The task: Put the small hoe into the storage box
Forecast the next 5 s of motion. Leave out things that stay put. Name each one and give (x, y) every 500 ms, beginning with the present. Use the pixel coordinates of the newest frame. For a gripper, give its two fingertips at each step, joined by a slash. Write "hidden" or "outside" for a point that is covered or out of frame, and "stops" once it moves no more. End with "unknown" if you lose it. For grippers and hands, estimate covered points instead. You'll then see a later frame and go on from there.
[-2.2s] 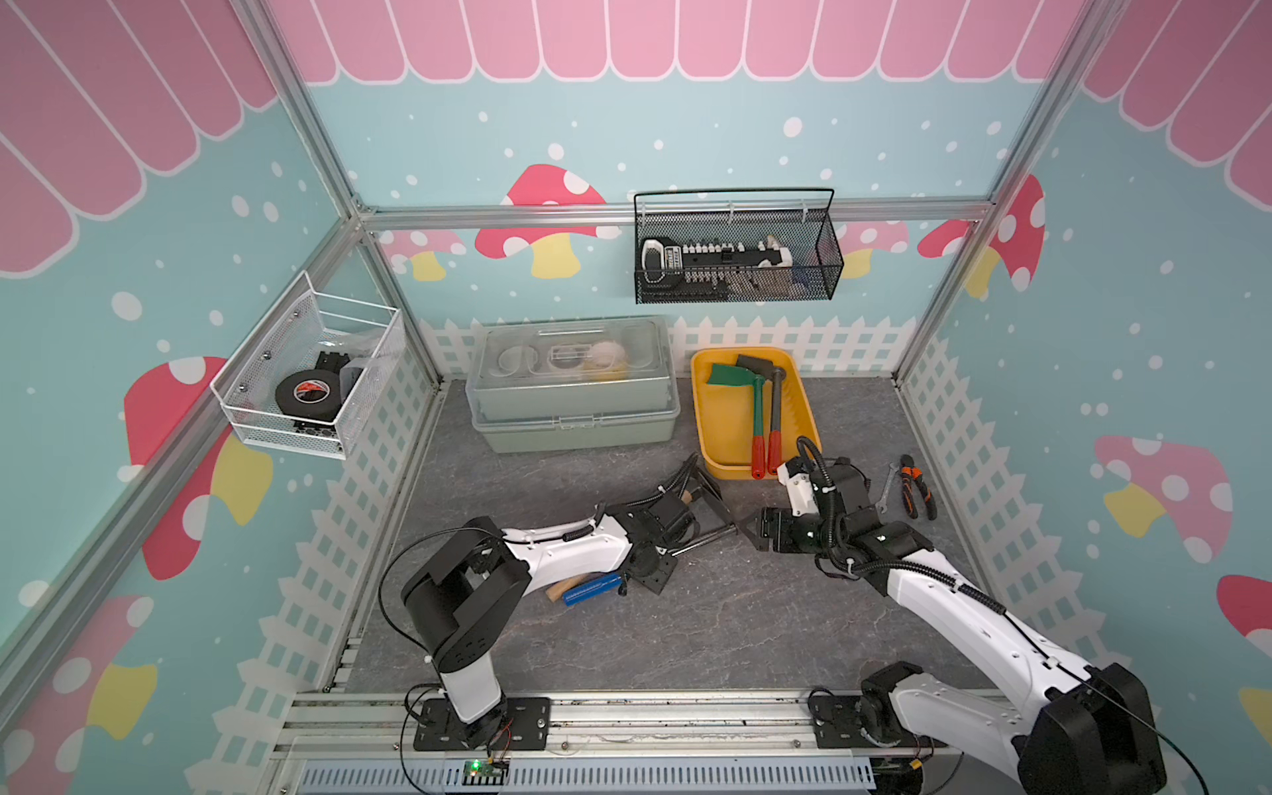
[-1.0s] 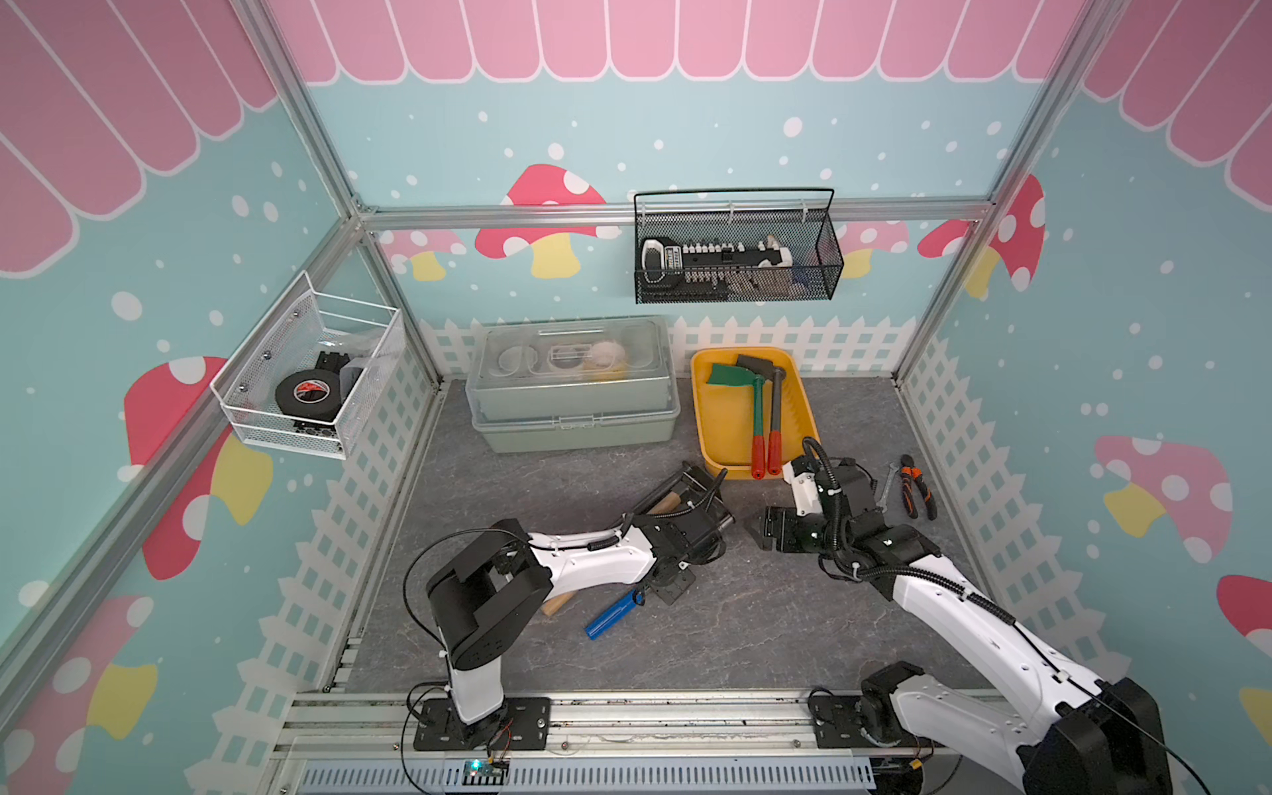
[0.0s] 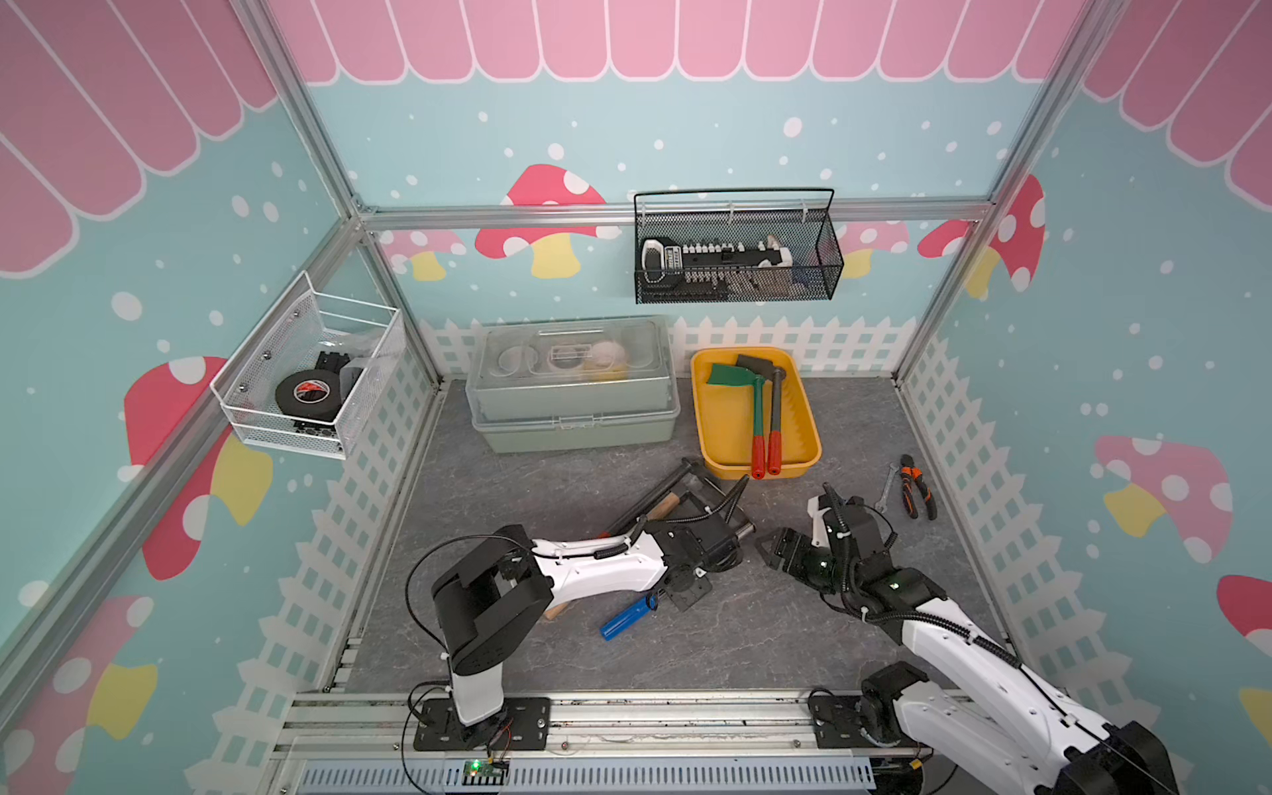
blue-handled hoe: (684, 572) (705, 572) (722, 571) (736, 572) (750, 575) (758, 580) (763, 574) (767, 558) (779, 523) (778, 483) (776, 471)
robot's left gripper: (680, 576)/(686, 583) (702, 573)/(708, 580) (726, 575)/(732, 582) (733, 579)/(739, 586) (756, 588)/(763, 596) (762, 587)/(769, 594) (763, 586)/(774, 597) (750, 570)/(766, 585) (732, 547)/(749, 561) (714, 536)/(734, 550) (729, 520)/(755, 536)
robot's right gripper: (757, 542)/(789, 559) (757, 543)/(783, 567) (750, 541)/(772, 569) (751, 545)/(768, 570) (753, 555)/(763, 571) (765, 554)/(770, 562) (772, 553)/(777, 560) (775, 528)/(781, 535) (782, 491)/(790, 497) (780, 451)/(788, 456) (774, 444)/(781, 449)

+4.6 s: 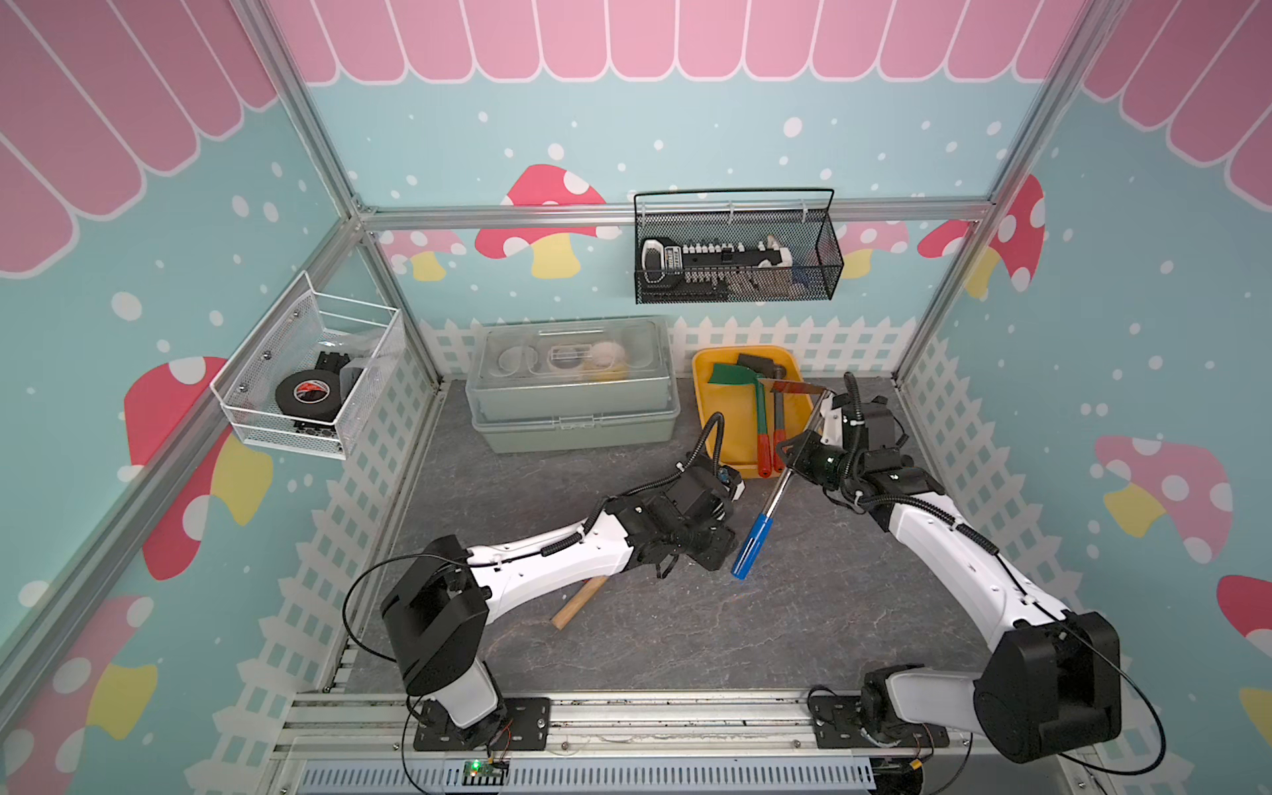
blue-handled hoe: (777, 475) (775, 469) (773, 467) (773, 469) (774, 468) (775, 466) (773, 462) (771, 457) (759, 445) stops
robot's left gripper: (714, 532)/(736, 546) (737, 519)/(764, 535) (760, 524)/(780, 534) (762, 526)/(772, 531) (767, 518)/(777, 522) (764, 512)/(774, 516) (758, 494)/(768, 497) (757, 492)/(766, 495) (747, 478)/(757, 480) stops
robot's right gripper: (778, 446)/(785, 451) (774, 442)/(781, 447) (773, 438)/(780, 443) (770, 439)/(777, 444) (773, 432)/(786, 442) (769, 435)/(786, 448) (767, 441)/(786, 456) (772, 434)/(782, 443) (757, 420)/(767, 429) stops

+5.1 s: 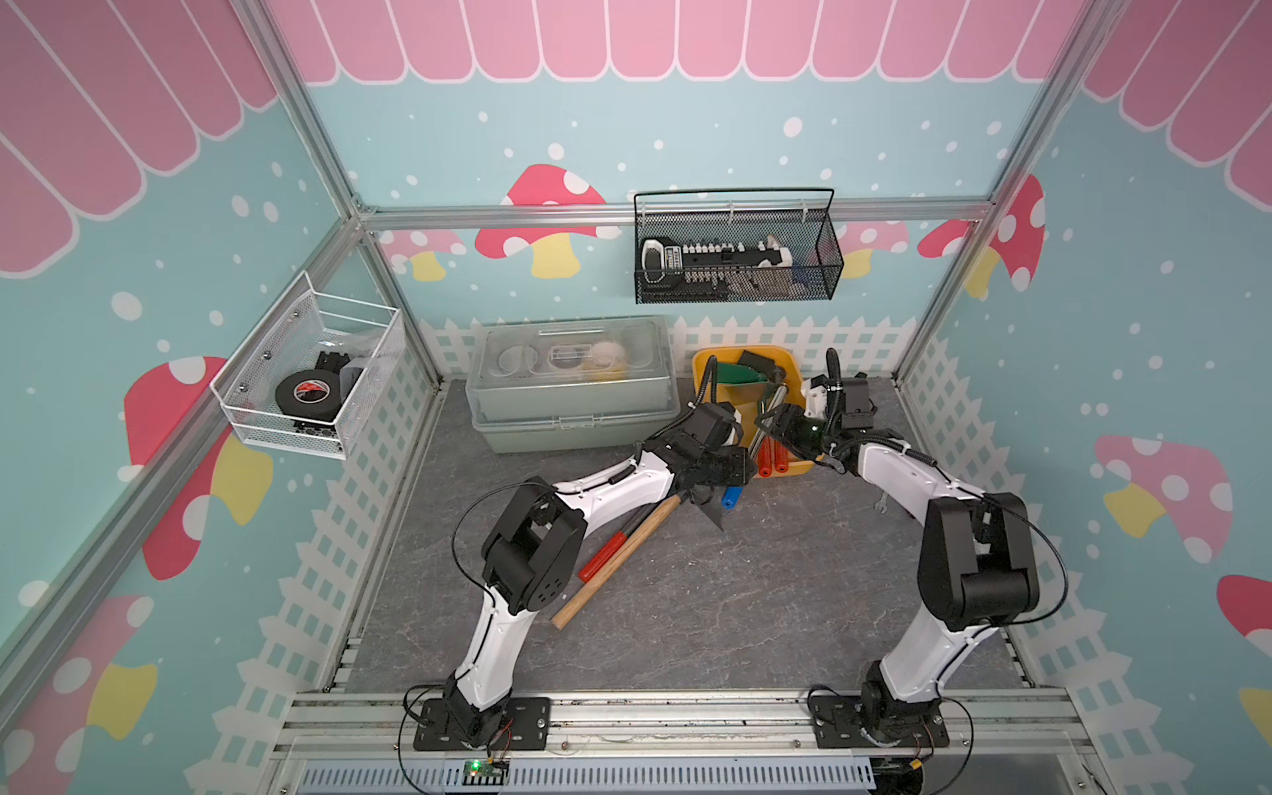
robot's left gripper: (746, 470)/(756, 470) (751, 459)/(761, 458) (748, 450)/(758, 449) (751, 446)/(762, 444) (750, 441)/(770, 437) (743, 428)/(772, 427) (704, 439)/(738, 444) (655, 481)/(690, 489) (621, 525)/(655, 532) (604, 554)/(637, 560) (599, 566)/(632, 571)
robot's right gripper: (757, 420)/(775, 434) (774, 424)/(799, 440) (778, 440)/(805, 456) (779, 444)/(806, 460) (781, 442)/(809, 458) (783, 455)/(811, 469) (783, 476)/(812, 485) (777, 488)/(805, 495) (760, 507)/(788, 511) (754, 512)/(782, 516) (750, 515)/(778, 519)

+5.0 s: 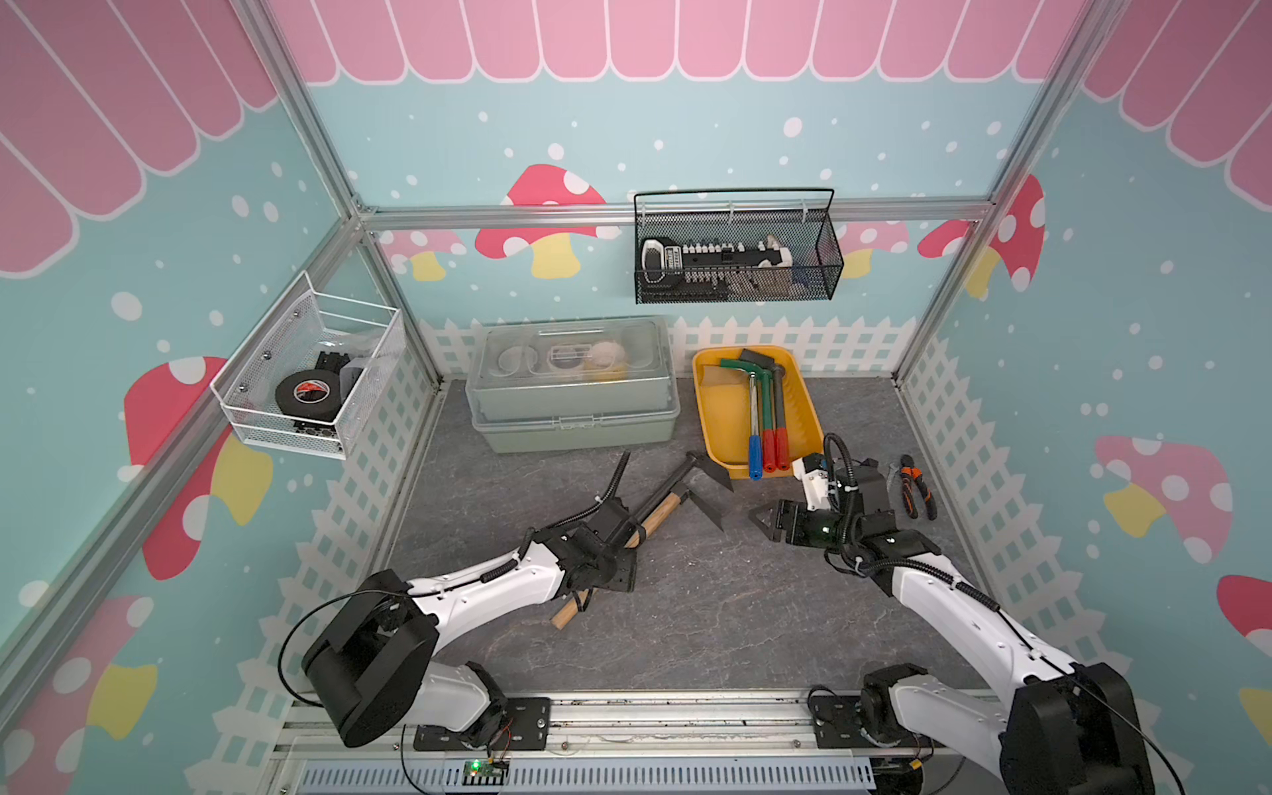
wooden-handled hoe: (632, 549) (634, 550) (636, 552) (636, 553) (638, 553) (642, 545) (650, 546) (661, 551) (668, 555) (670, 558) (681, 553)
robot's left gripper: (599, 566)/(632, 571) (597, 575)/(628, 581) (604, 573)/(626, 577) (617, 573)/(628, 577) (620, 574)/(630, 577) (628, 560)/(638, 563) (637, 561)/(647, 563) (649, 570)/(659, 572) (659, 575)/(668, 576) (660, 579)/(669, 580) (660, 571)/(680, 572)
robot's right gripper: (750, 514)/(778, 518) (749, 515)/(778, 519) (748, 515)/(777, 520) (748, 515)/(777, 519) (748, 515)/(777, 519) (730, 519)/(756, 528) (707, 521)/(731, 535) (674, 525)/(697, 542) (657, 525)/(674, 538) (661, 530)/(668, 536) (662, 524)/(669, 528)

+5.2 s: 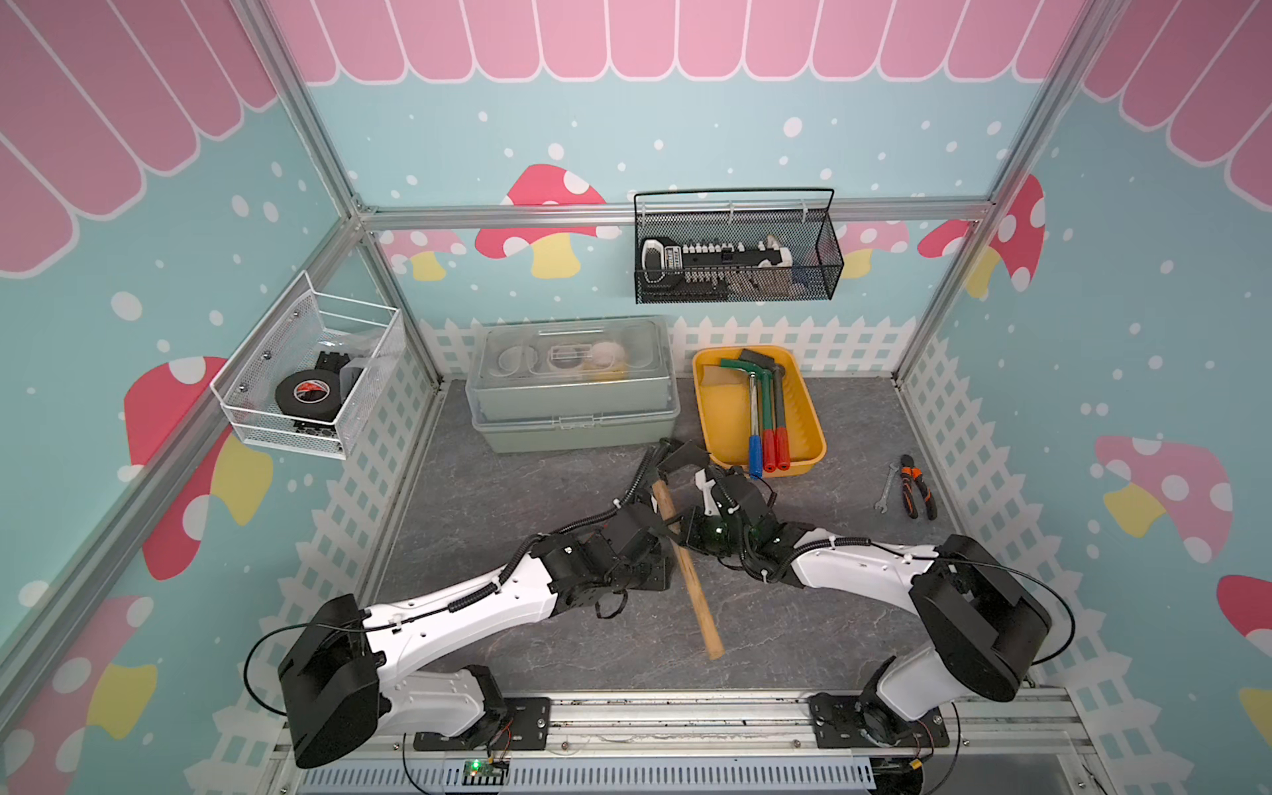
wooden-handled hoe: (688, 551) (697, 543) (719, 527) (754, 478) (757, 450) (750, 434) (743, 423) (739, 417) stops
robot's left gripper: (653, 562)/(675, 563) (626, 540)/(648, 537) (635, 532)/(660, 528) (633, 528)/(659, 524) (626, 529)/(651, 525) (618, 533)/(644, 528) (612, 537)/(638, 532) stops
robot's right gripper: (663, 525)/(670, 528) (668, 525)/(675, 527) (684, 508)/(691, 510) (731, 455)/(737, 458) (736, 431)/(742, 436) (728, 419)/(733, 424) (723, 411)/(728, 417) (717, 408)/(722, 414) (713, 403)/(717, 408) stops

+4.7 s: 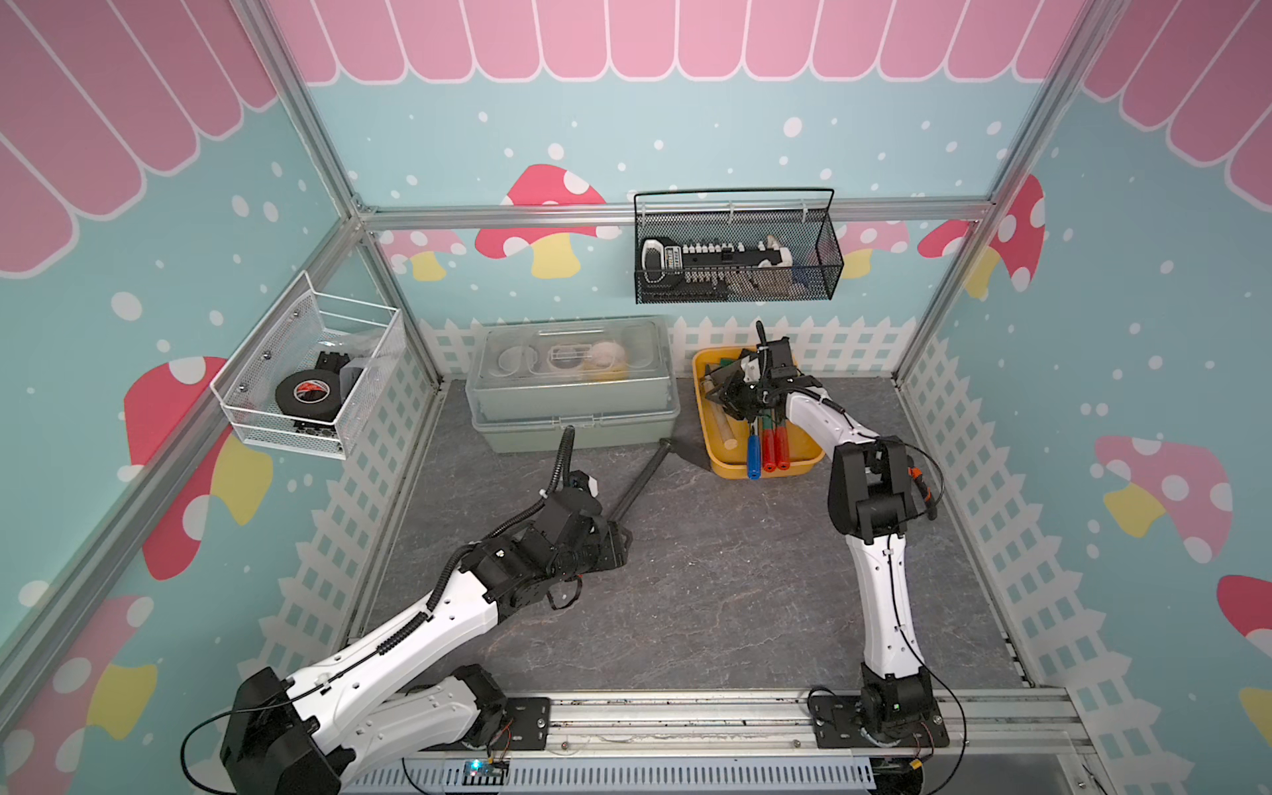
robot's left gripper: (604, 542)/(630, 537) (604, 542)/(630, 538) (602, 542)/(632, 540) (612, 521)/(641, 524) (620, 505)/(647, 511) (615, 505)/(641, 509) (613, 513)/(638, 517) (615, 514)/(633, 517) (624, 519)/(634, 521) (628, 533)/(636, 535) (631, 540)/(640, 541)
robot's right gripper: (707, 394)/(715, 403) (707, 399)/(717, 408) (715, 400)/(730, 411) (728, 407)/(749, 417) (741, 446)/(764, 454) (748, 484)/(771, 490) (751, 492)/(774, 498) (750, 494)/(773, 500) (751, 494)/(773, 500) (749, 497)/(771, 504) (730, 513)/(752, 519)

